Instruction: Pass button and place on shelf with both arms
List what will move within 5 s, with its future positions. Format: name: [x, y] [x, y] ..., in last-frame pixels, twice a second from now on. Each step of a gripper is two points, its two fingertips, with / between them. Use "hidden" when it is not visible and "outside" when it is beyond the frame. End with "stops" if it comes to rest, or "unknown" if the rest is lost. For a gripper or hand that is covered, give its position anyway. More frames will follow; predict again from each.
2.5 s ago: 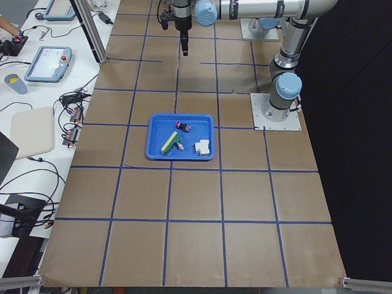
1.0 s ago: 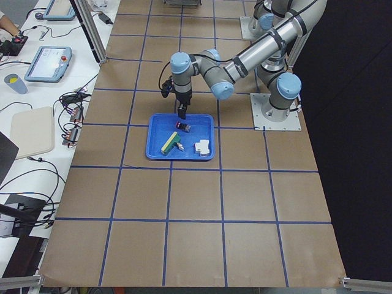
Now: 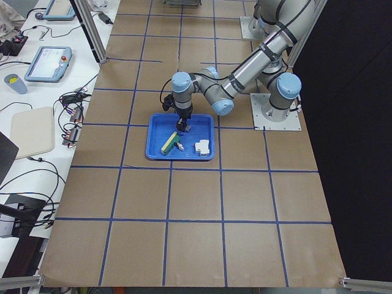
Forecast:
red and black push button: [183, 127] [182, 126] [181, 125] [178, 113] [173, 92] [169, 70] [174, 52] [179, 33] [183, 20] [183, 16] [184, 13]
left gripper: [181, 129]/[184, 126] [181, 128]/[183, 125] [180, 127]/[183, 124] [177, 115]/[180, 112] [171, 93]/[176, 92] [167, 71]/[173, 71] [172, 52]/[177, 52] [177, 34]/[182, 34] [180, 20]/[186, 20] [181, 17]/[186, 17] [181, 14]/[187, 14]

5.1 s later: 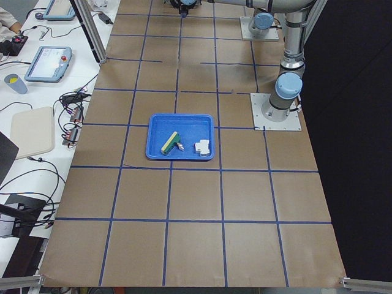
left gripper: [181, 13]/[187, 13] [181, 12]/[188, 12] [181, 11]/[189, 11] [181, 10]/[189, 10] outside outside outside [171, 43]/[183, 35] [179, 51]/[187, 41] [185, 57]/[191, 47] [187, 60]/[192, 49]

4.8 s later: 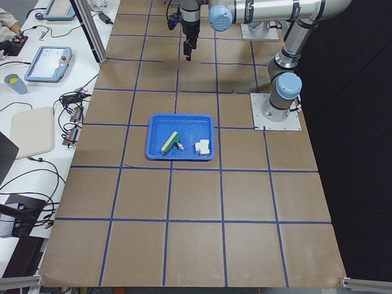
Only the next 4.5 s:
left gripper: [188, 61]/[194, 50] [187, 59]/[190, 47] [186, 57]/[188, 45] [186, 55]/[188, 43] stops

